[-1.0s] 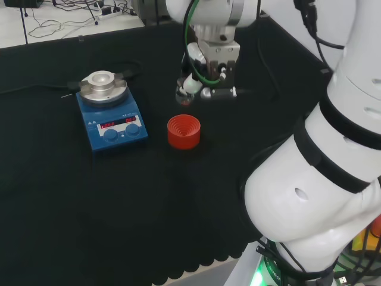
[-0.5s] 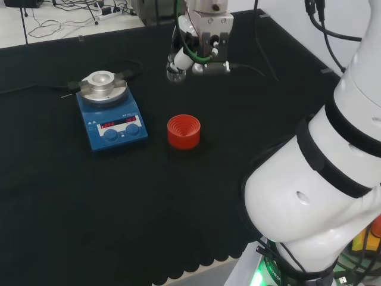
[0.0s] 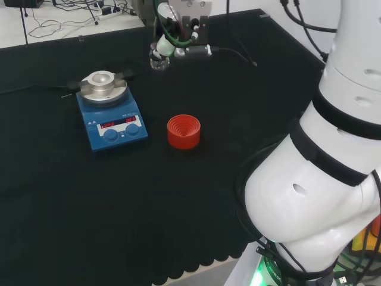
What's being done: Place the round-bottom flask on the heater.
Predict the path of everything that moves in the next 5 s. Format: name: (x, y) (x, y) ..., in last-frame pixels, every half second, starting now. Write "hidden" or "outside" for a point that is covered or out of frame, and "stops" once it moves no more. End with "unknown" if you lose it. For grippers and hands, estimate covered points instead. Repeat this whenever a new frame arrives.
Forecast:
glass round-bottom flask: (158, 58) (140, 57) (122, 60) (110, 62) (104, 63) (101, 65) (102, 70) (102, 73) stops
robot's hand: (159, 52) (140, 52) (121, 53) (108, 58) (103, 59) (100, 59) (102, 64) (103, 68) (100, 69) (93, 62) (96, 51)

